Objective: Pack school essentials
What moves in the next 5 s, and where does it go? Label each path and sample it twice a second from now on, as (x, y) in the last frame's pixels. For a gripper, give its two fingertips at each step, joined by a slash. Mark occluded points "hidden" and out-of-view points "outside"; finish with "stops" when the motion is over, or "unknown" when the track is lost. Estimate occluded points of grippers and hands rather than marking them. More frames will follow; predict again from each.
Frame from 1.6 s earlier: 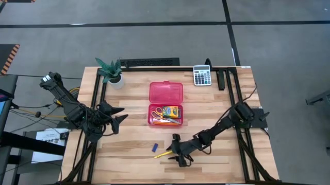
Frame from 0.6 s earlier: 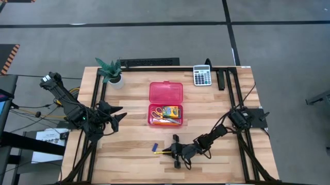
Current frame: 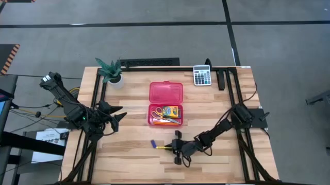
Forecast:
yellow pen: (164, 148) (164, 136) (163, 124) (162, 119) stops
robot's right gripper: (164, 149)/(164, 147) (161, 137)/(162, 136) (160, 122)/(160, 120) (161, 118)/(161, 117) (160, 121)/(161, 119) (159, 123)/(160, 118) (154, 137)/(155, 131) (158, 141)/(160, 134) (153, 146)/(155, 139) (149, 147)/(151, 140) (152, 146)/(156, 140)

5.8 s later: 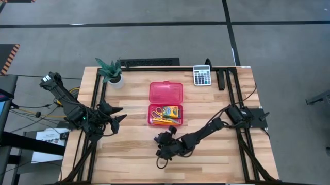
blue eraser: (157, 140) (157, 140) (157, 140) (156, 137) (154, 128) (157, 130) (160, 131) stops
robot's right gripper: (155, 140)/(158, 134) (155, 141)/(158, 136) (158, 141)/(159, 139) (154, 140)/(155, 138) (151, 125)/(152, 123) (151, 119)/(151, 119) (160, 139)/(160, 139) (168, 141)/(169, 138) (161, 133)/(165, 126) stops

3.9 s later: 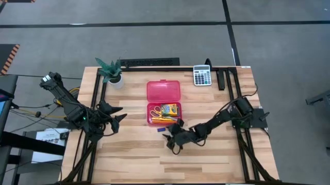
blue eraser: (161, 129) (161, 130) (161, 130) (161, 131) (161, 135) (162, 140) (162, 140) (162, 141) (162, 141) (162, 141) (160, 131)
robot's right gripper: (162, 134)/(165, 127) (160, 133)/(163, 126) (161, 133)/(163, 126) (158, 137)/(161, 131) (161, 136)/(161, 135) (159, 136)/(159, 136) (159, 142)/(160, 139) (157, 144)/(158, 137) (160, 145)/(162, 140) (161, 143)/(162, 141) (157, 135)/(157, 133)

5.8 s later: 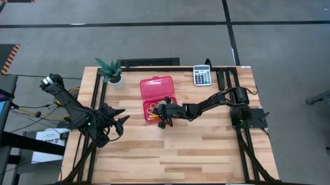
robot's left gripper: (125, 110)/(130, 115) (125, 110)/(130, 115) (125, 110)/(130, 115) (125, 109)/(129, 115) (117, 90)/(120, 95) (134, 103)/(138, 107) (146, 115)/(151, 118) (148, 119)/(153, 122) (145, 113)/(150, 116) (147, 114)/(152, 117) (151, 114)/(156, 117)
robot's right gripper: (152, 112)/(153, 110) (152, 112)/(152, 110) (152, 113)/(154, 108) (157, 103)/(158, 97) (185, 84)/(187, 81) (176, 81)/(178, 79) (174, 73)/(176, 72) (171, 70)/(172, 70) (168, 73)/(168, 73) (167, 73)/(167, 73) (167, 77)/(167, 77)

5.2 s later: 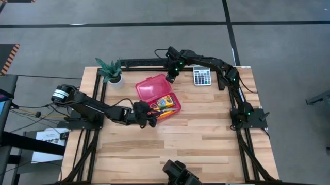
yellow crayon box: (165, 102) (165, 102) (165, 102) (164, 102) (164, 102) (164, 103) (164, 106) (164, 107) stops
orange pencil: (165, 116) (165, 116) (164, 116) (164, 116) (163, 116) (163, 116) (163, 119) (163, 120) (162, 121) stops
robot's right gripper: (167, 79)/(167, 79) (166, 82)/(166, 81) (166, 69)/(166, 69) (172, 75)/(172, 75) (167, 69)/(167, 69) (166, 76)/(166, 76) (163, 76)/(163, 76) (159, 70)/(159, 70) (163, 79)/(163, 79) (159, 75)/(159, 75) (162, 80)/(162, 80)

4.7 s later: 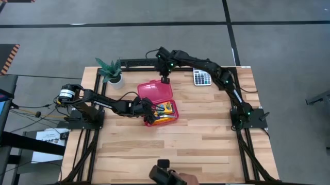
yellow pen: (160, 119) (158, 121) (156, 123) (155, 124) (154, 125) (153, 125) hidden hidden hidden hidden hidden
pink plastic pencil case: (158, 103) (158, 104) (158, 106) (158, 108) (157, 112) (157, 115) (157, 119) stops
yellow-handled scissors: (158, 114) (157, 115) (156, 117) (156, 118) (155, 119) (155, 120) hidden hidden hidden hidden hidden
yellow crayon box: (164, 108) (164, 110) (164, 112) (163, 114) (163, 115) (163, 116) hidden hidden hidden hidden hidden
orange pencil: (162, 121) (161, 123) (159, 124) (157, 126) (156, 127) (156, 128) (156, 129) hidden hidden hidden hidden
robot's left gripper: (150, 107)/(154, 111) (150, 107)/(154, 111) (150, 107)/(154, 112) (151, 107)/(155, 111) (152, 108)/(156, 111) (146, 111)/(147, 114) (141, 113)/(143, 115) (136, 124)/(138, 127) (137, 123)/(138, 127) (122, 111)/(118, 115) (102, 101)/(98, 106)
robot's right gripper: (159, 74)/(159, 74) (161, 82)/(161, 82) (160, 87)/(160, 87) (160, 89)/(160, 89) (161, 98)/(161, 98) (158, 107)/(158, 107) (154, 122)/(154, 122) (158, 128)/(158, 128) (153, 119)/(153, 119) (160, 106)/(160, 106) (195, 95)/(195, 95)

